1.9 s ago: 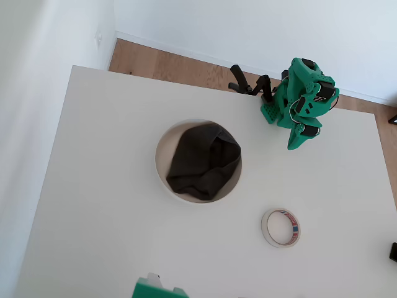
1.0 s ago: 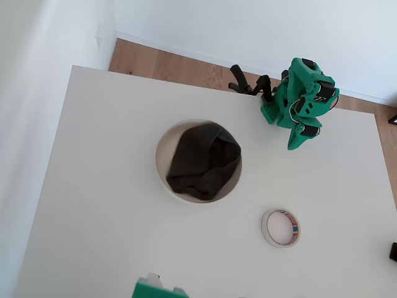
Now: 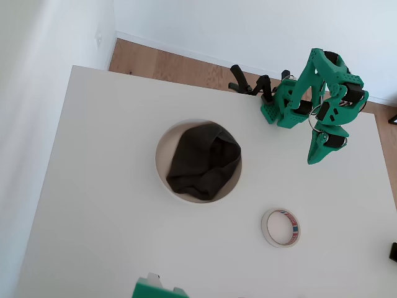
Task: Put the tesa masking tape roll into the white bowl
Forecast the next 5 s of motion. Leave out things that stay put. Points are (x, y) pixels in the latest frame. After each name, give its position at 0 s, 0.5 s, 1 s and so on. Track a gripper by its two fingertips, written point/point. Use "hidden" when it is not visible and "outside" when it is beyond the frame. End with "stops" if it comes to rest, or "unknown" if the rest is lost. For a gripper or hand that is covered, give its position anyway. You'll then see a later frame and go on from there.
masking tape roll: (280, 228) (280, 228) (280, 228) (280, 228) (280, 228) (280, 228) (284, 227) (287, 227) (291, 224) (304, 206) (318, 187)
gripper: (307, 164)/(307, 164) (280, 193)/(280, 193) (286, 208)/(286, 208) (286, 208)/(284, 226) (285, 206)/(282, 224) (286, 207)/(283, 222) (285, 208)/(284, 220) (287, 210)/(286, 212) (290, 210)/(289, 213) (318, 203)/(318, 206) (318, 181)/(319, 183)

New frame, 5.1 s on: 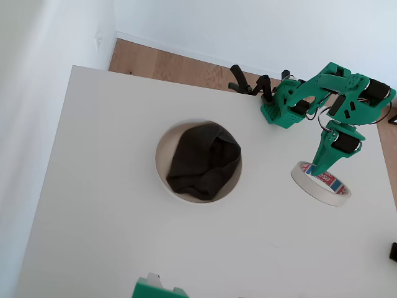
masking tape roll: (321, 184) (251, 164) (193, 151) (182, 165) (182, 171) stops
gripper: (310, 174)/(311, 176) (249, 145)/(248, 145) (199, 146)/(197, 146) (195, 160)/(192, 161) (197, 164)/(178, 171) (193, 164)/(191, 164) (194, 163)/(182, 166) (194, 161)/(194, 161) (217, 169)/(217, 169) (292, 174)/(292, 174) (336, 152)/(336, 152)

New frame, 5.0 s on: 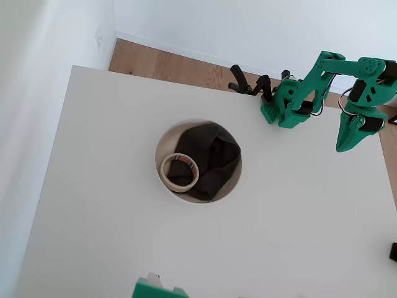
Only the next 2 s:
gripper: (336, 152)/(336, 152) (311, 151)/(311, 151) (299, 149)/(299, 149) (289, 149)/(289, 149) (287, 149)/(287, 150)

